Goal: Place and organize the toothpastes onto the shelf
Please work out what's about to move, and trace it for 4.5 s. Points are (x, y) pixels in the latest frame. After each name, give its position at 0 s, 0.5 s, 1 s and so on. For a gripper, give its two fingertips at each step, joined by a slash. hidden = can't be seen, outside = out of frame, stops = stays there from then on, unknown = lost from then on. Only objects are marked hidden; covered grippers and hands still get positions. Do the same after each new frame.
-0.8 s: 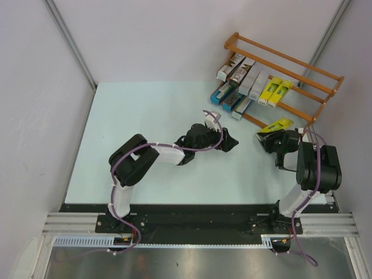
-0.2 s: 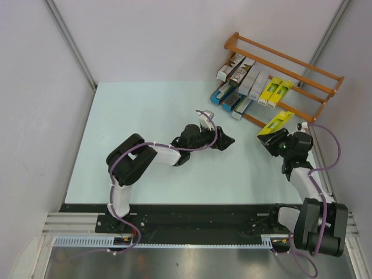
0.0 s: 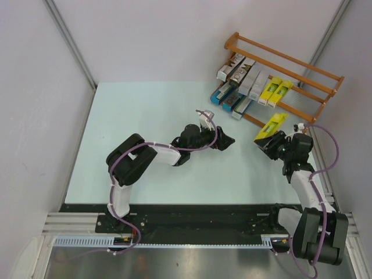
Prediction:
yellow toothpaste box: (271, 127) (274, 117) (287, 109) (288, 106) (289, 103) (291, 102) stops
robot's left gripper: (222, 135)/(234, 139) (222, 135)/(234, 140) (222, 136)/(234, 141) (222, 136)/(234, 141) (222, 136)/(234, 141) (222, 136)/(234, 141) (222, 137)/(234, 141) (222, 137)/(234, 141) (222, 136)/(234, 141) (209, 126)/(224, 133)
robot's right gripper: (256, 141)/(259, 144) (259, 132)/(262, 135) (272, 121)/(274, 125) (275, 115)/(277, 120) (279, 111)/(280, 117) (284, 109)/(285, 115) (287, 107)/(287, 114) (287, 103)/(290, 118) (286, 108)/(292, 123) (272, 122)/(286, 134)

